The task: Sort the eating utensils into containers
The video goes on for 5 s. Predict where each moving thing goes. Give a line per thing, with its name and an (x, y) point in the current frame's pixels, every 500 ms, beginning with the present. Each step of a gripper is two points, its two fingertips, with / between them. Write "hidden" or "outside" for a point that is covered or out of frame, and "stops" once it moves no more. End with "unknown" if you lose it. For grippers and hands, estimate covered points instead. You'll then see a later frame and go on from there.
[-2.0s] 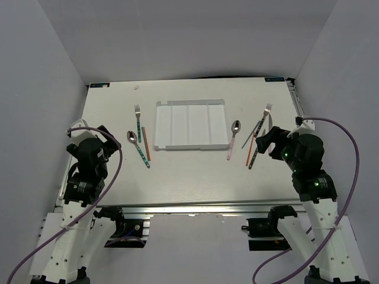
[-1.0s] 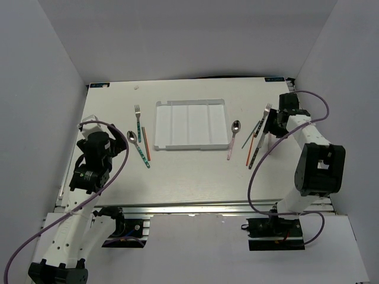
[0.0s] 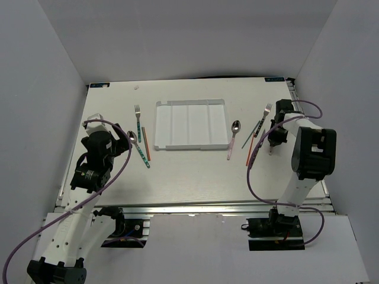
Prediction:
pink-handled knife: (271, 134) (231, 119) (214, 115) (216, 123) (216, 123) (216, 123) (216, 123) (216, 123) (216, 123) (214, 123) (211, 124)
dark-handled knife: (257, 149) (257, 149) (257, 149) (257, 149) (257, 149) (257, 149) (260, 151) (258, 143) (237, 116) (217, 114) (219, 124)
robot's right gripper: (273, 145)/(273, 145) (230, 119)/(230, 119) (215, 127)/(216, 127) (215, 124)/(226, 125) (249, 134)/(257, 137) (256, 146)/(262, 148) (258, 151)/(260, 152) (264, 150)/(265, 151) (227, 108)/(228, 108) (218, 117)/(219, 117) (213, 119)/(228, 120)

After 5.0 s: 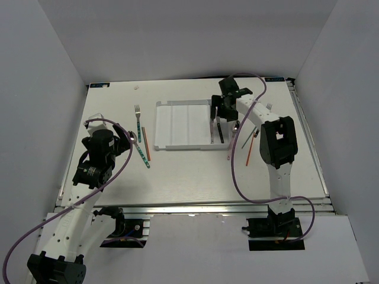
orange chopstick: (250, 149) (250, 149) (250, 149) (250, 149) (250, 149) (249, 149) (249, 141) (212, 118) (193, 107) (199, 117) (200, 120)
robot's right gripper: (213, 119)/(227, 121) (226, 111)/(243, 114) (247, 131)/(253, 133) (251, 150)/(258, 152) (248, 152)/(254, 153) (250, 153)/(250, 153) (248, 145)/(248, 145) (211, 122)/(211, 122) (194, 113)/(194, 113) (199, 121)/(200, 121) (203, 122)/(211, 122)

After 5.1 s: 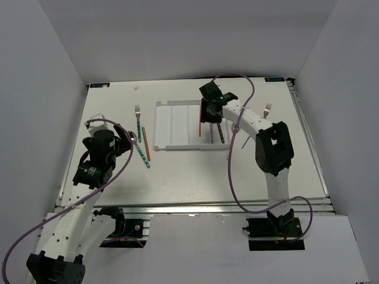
teal chopstick: (251, 134) (251, 134) (251, 134) (250, 134) (243, 128) (211, 118) (201, 124) (196, 128) stops
robot's left gripper: (105, 146)/(125, 138) (106, 146)/(125, 138) (106, 146)/(126, 138) (107, 146)/(126, 138) (107, 146)/(126, 138) (106, 146)/(126, 138) (106, 147)/(126, 138) (114, 144)/(132, 137) (136, 147)/(145, 144) (142, 144)/(147, 142) (142, 143)/(146, 141)
robot's right gripper: (205, 122)/(213, 122) (245, 125)/(251, 127) (254, 122)/(259, 124) (256, 125)/(256, 125) (250, 122)/(250, 122) (211, 96)/(211, 96) (199, 108)/(205, 109) (202, 103)/(219, 105) (211, 129)/(228, 130) (211, 141)/(225, 141) (210, 144)/(224, 144)

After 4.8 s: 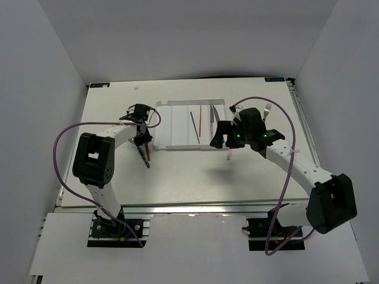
teal chopstick: (145, 143) (145, 143) (144, 143) (143, 142) (142, 140) (167, 128) (197, 118) (193, 126) stops
robot's left gripper: (142, 144)/(147, 142) (141, 142)/(145, 141) (142, 142)/(145, 141) (144, 141)/(144, 141) (141, 141)/(141, 141) (160, 125)/(160, 125) (200, 116)/(200, 116) (193, 122)/(204, 119) (141, 116)/(158, 108) (138, 133)/(148, 126) (143, 140)/(149, 137)
robot's right gripper: (211, 143)/(225, 143) (209, 145)/(223, 144) (208, 146)/(222, 145) (208, 146)/(221, 146) (208, 147)/(221, 146) (212, 143)/(225, 143) (228, 137)/(243, 138) (229, 138)/(244, 139) (228, 141)/(243, 142) (226, 144)/(241, 145) (226, 146)/(240, 147)

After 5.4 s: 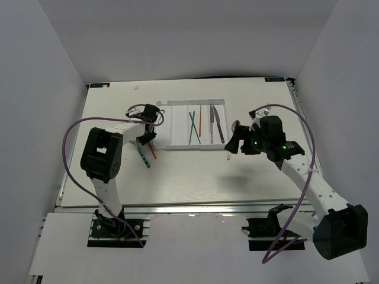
orange chopstick: (149, 144) (148, 150) (150, 148) (170, 124) (194, 114) (198, 124) stops
robot's left gripper: (144, 143)/(147, 140) (146, 147)/(146, 147) (146, 145)/(146, 145) (166, 113)/(166, 113) (196, 113)/(196, 113) (193, 119)/(202, 117) (175, 102)/(193, 98) (147, 139)/(167, 138) (141, 151)/(160, 150) stops
robot's right gripper: (226, 147)/(240, 147) (225, 147)/(239, 148) (225, 147)/(239, 147) (226, 145)/(241, 146) (232, 143)/(248, 144) (235, 142)/(252, 145) (238, 147)/(250, 150) (234, 139)/(244, 142) (235, 138)/(243, 141) (233, 136)/(241, 139) (237, 136)/(241, 138)

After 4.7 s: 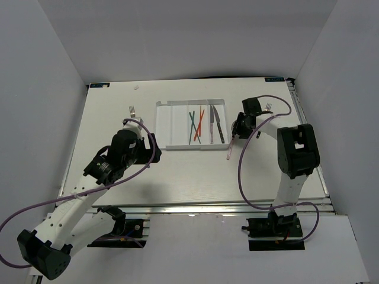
pink-handled spoon: (233, 138) (242, 141) (247, 143) (240, 147) (212, 135) (203, 131) (178, 115) (177, 115) (177, 120) stops
robot's left gripper: (141, 152)/(160, 151) (141, 152)/(160, 152) (142, 152)/(161, 152) (166, 151)/(182, 150) (198, 145)/(211, 146) (206, 144)/(206, 144) (175, 126)/(175, 126) (177, 125)/(178, 124) (160, 124)/(178, 120) (128, 141)/(140, 132) (131, 154)/(139, 147)
robot's right gripper: (234, 135)/(240, 137) (243, 139)/(245, 139) (246, 146)/(250, 146) (240, 152)/(241, 152) (208, 137)/(209, 137) (202, 135)/(210, 138) (230, 123)/(244, 129) (231, 129)/(245, 134) (231, 129)/(246, 134) (228, 135)/(243, 139) (228, 136)/(242, 140)

